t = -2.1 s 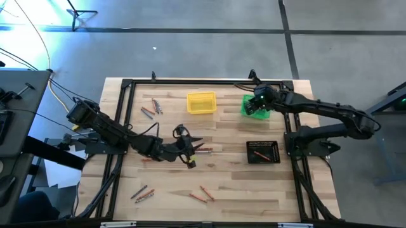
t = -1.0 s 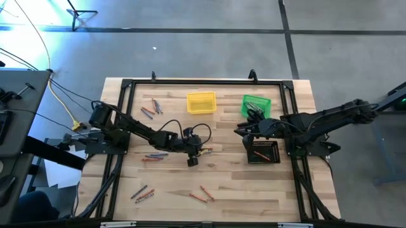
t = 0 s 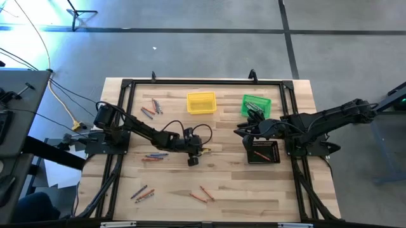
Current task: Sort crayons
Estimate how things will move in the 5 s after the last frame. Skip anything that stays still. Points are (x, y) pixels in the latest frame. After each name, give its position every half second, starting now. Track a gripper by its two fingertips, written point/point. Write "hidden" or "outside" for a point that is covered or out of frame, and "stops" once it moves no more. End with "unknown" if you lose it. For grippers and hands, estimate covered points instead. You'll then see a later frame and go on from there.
orange crayon: (203, 149) (203, 148) (202, 146) (204, 141) (207, 135) (210, 131) (213, 129) (214, 134) (214, 133) (214, 133) (218, 132)
robot's left gripper: (202, 146)/(203, 149) (200, 146)/(200, 147) (202, 145)/(202, 145) (205, 141)/(205, 141) (207, 134)/(207, 134) (209, 129)/(209, 129) (212, 128)/(212, 128) (213, 135)/(213, 135) (213, 134)/(213, 134) (213, 134)/(213, 134) (220, 136)/(220, 136)
robot's right gripper: (234, 131)/(237, 126) (234, 131)/(237, 127) (234, 131)/(237, 127) (235, 131)/(238, 127) (238, 134)/(241, 130) (233, 143)/(234, 138) (228, 143)/(229, 137) (226, 139)/(226, 133) (221, 134)/(222, 127) (218, 130)/(219, 123) (217, 127)/(217, 121)

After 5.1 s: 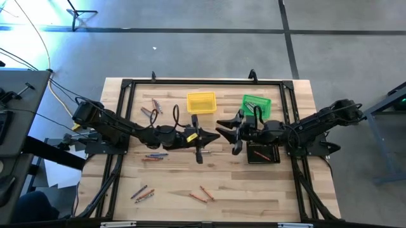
robot's left gripper: (221, 136)/(221, 136) (208, 138)/(208, 138) (193, 128)/(193, 132) (196, 130)/(196, 134) (195, 138)/(195, 142) (194, 142)/(195, 146) (193, 142)/(193, 146) (191, 140)/(191, 144) stops
robot's right gripper: (217, 128)/(217, 122) (219, 135)/(219, 134) (225, 140)/(226, 136) (240, 135)/(244, 131) (240, 136)/(244, 133) (243, 131)/(247, 128) (241, 137)/(246, 134) (242, 137)/(244, 136) (233, 135)/(234, 134) (250, 135)/(250, 135) (262, 147)/(262, 147)

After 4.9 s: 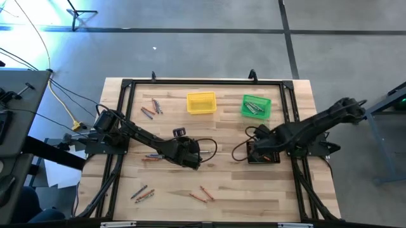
gray crayon: (203, 152) (203, 152) (203, 152) (203, 152) hidden hidden hidden hidden hidden (196, 108) (205, 106)
robot's left gripper: (189, 140)/(190, 144) (189, 141)/(190, 145) (190, 141)/(191, 145) (204, 145)/(204, 149) (204, 149)/(205, 154) (203, 151)/(203, 155) (200, 155)/(200, 155) (195, 146)/(195, 146) (199, 128)/(199, 128) (193, 105)/(193, 105) (197, 99)/(197, 99)
robot's right gripper: (263, 145)/(263, 145) (262, 150)/(263, 149) (257, 152)/(260, 149) (247, 150)/(249, 146) (250, 152)/(252, 147) (250, 152)/(252, 147) (252, 154)/(254, 150) (259, 149)/(261, 144) (263, 124)/(266, 120) (268, 104)/(272, 101) (255, 97)/(258, 92)

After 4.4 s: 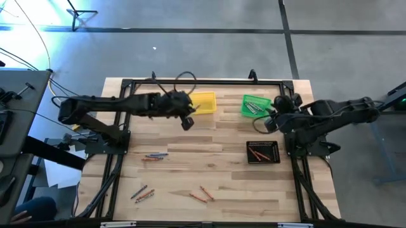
gray crayon: (194, 109) (203, 107) (212, 104) (220, 104) (228, 103) (229, 103) (228, 102) (232, 98) (237, 93) hidden hidden
robot's left gripper: (194, 109)/(194, 109) (195, 98)/(195, 98) (211, 103)/(211, 103) (228, 102)/(228, 102) (231, 102)/(231, 102) (231, 101)/(231, 101) (231, 102)/(231, 102) (230, 101)/(231, 103) (227, 104)/(229, 110) (225, 112)/(227, 117) (214, 122)/(215, 126)
robot's right gripper: (267, 108)/(271, 105) (260, 96)/(263, 92) (239, 103)/(240, 98) (236, 109)/(236, 104) (233, 111)/(234, 104) (225, 109)/(226, 102) (221, 103)/(222, 99) (222, 101)/(222, 101) (246, 97)/(246, 97) (257, 104)/(257, 104) (254, 108)/(256, 106)

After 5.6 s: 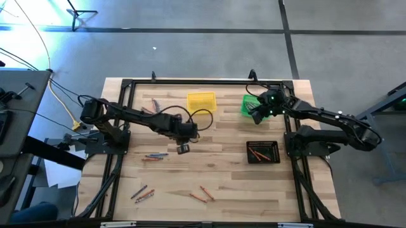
robot's left gripper: (185, 133)/(186, 137) (164, 121)/(167, 124) (161, 104)/(165, 105) (149, 105)/(153, 106) (146, 109)/(149, 111) (147, 108)/(149, 111) (151, 109)/(153, 112) (150, 113)/(153, 115) (146, 113)/(150, 113) stops
robot's right gripper: (248, 114)/(250, 111) (243, 121)/(245, 118) (242, 122)/(244, 119) (242, 123)/(244, 120) (243, 124)/(245, 121) (243, 123)/(245, 120) (243, 122)/(245, 120) (243, 123)/(245, 120) (245, 125)/(246, 121) stops

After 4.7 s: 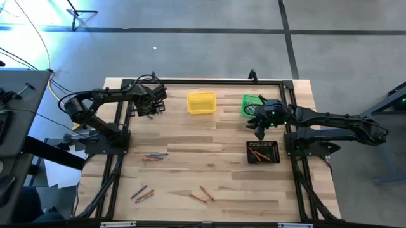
blue-gray crayon: (147, 114) (147, 114) (147, 114) (147, 113) (147, 113) hidden (178, 100) (189, 96) (201, 94) (202, 95) (202, 98)
robot's left gripper: (146, 114)/(150, 113) (146, 115)/(150, 113) (146, 117)/(150, 115) (147, 119)/(150, 118) (149, 121)/(149, 121) (150, 118)/(150, 118) (172, 110)/(172, 110) (190, 102)/(190, 102) (201, 102)/(201, 102) stops
robot's right gripper: (246, 126)/(247, 123) (247, 127)/(248, 123) (247, 127)/(248, 123) (247, 127)/(248, 123) (247, 127)/(248, 123) (247, 127)/(248, 123) (246, 126)/(247, 122) (245, 115)/(248, 112) (246, 110)/(249, 108) stops

